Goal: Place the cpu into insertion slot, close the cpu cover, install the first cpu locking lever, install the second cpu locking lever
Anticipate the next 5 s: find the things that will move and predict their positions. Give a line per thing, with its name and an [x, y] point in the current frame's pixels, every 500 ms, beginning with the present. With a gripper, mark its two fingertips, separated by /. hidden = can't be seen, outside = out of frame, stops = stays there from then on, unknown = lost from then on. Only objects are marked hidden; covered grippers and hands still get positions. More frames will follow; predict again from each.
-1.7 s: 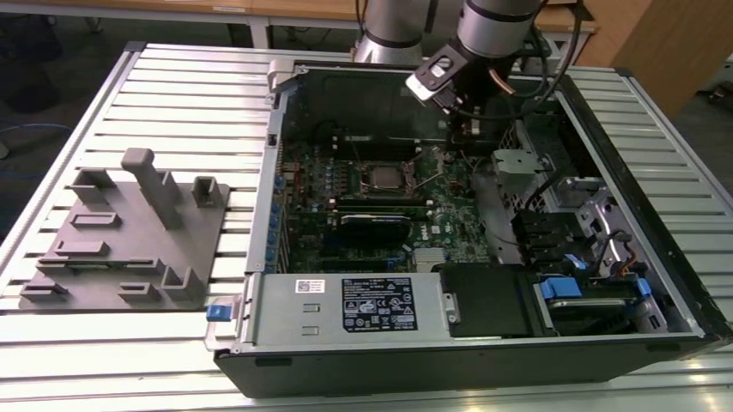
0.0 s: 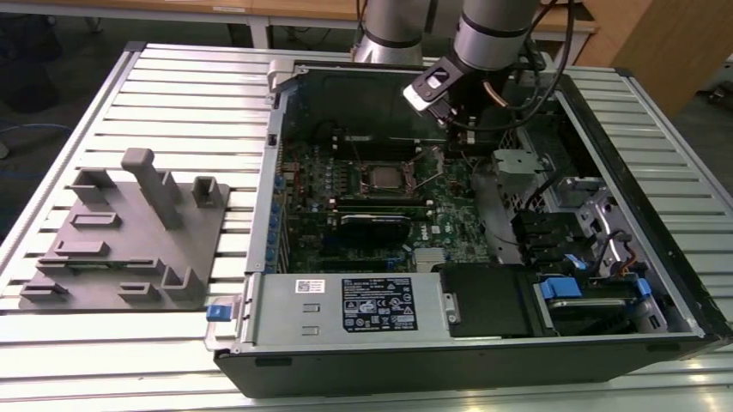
metal cpu socket cover: [427, 168] [427, 168] [427, 168] [427, 168] [427, 168] [427, 167] [422, 165] [416, 162] [403, 166] [386, 177] [386, 177]
gripper: [447, 161]/[447, 161] [446, 162]/[446, 161] [446, 162]/[446, 162] [444, 162]/[444, 162] [443, 162]/[443, 162] [443, 162]/[443, 162] [437, 162]/[437, 162] [426, 162]/[426, 161] [416, 162]/[416, 161] stops

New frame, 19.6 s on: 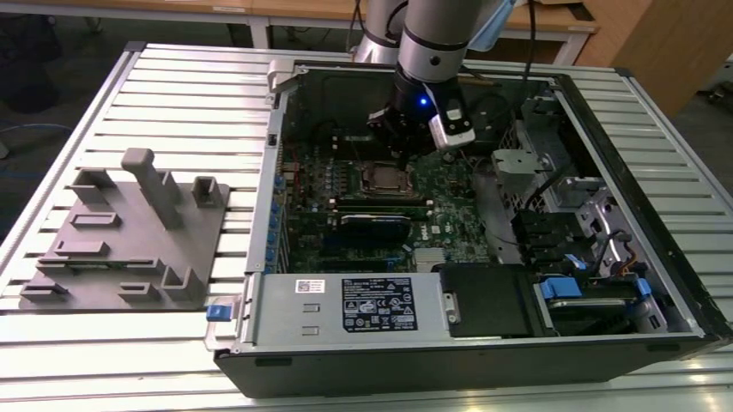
gripper: [400, 171]/[400, 171] [398, 173]/[398, 173] [394, 174]/[393, 174] [390, 176]/[389, 176] [388, 177]/[388, 177] [389, 177]/[388, 177] [385, 177]/[385, 177] [378, 178]/[378, 178] [372, 178]/[372, 178] stops

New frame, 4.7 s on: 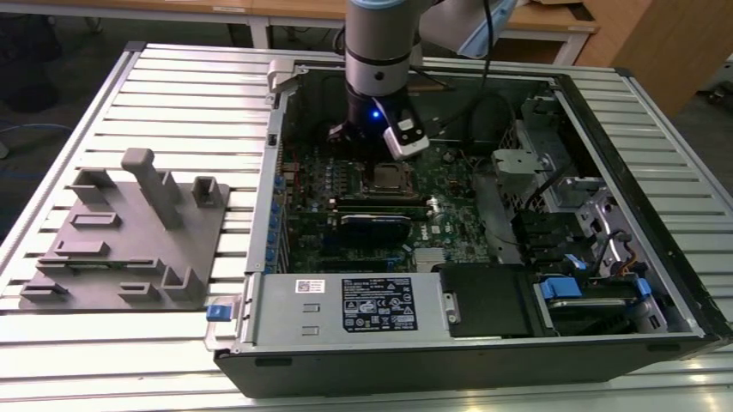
gripper: [370, 180]/[369, 180] [369, 180]/[369, 180] [369, 180]/[369, 180] [370, 179]/[369, 179] [370, 175]/[370, 175] [371, 173]/[370, 173] [377, 173]/[377, 173] [384, 173]/[384, 173] stops

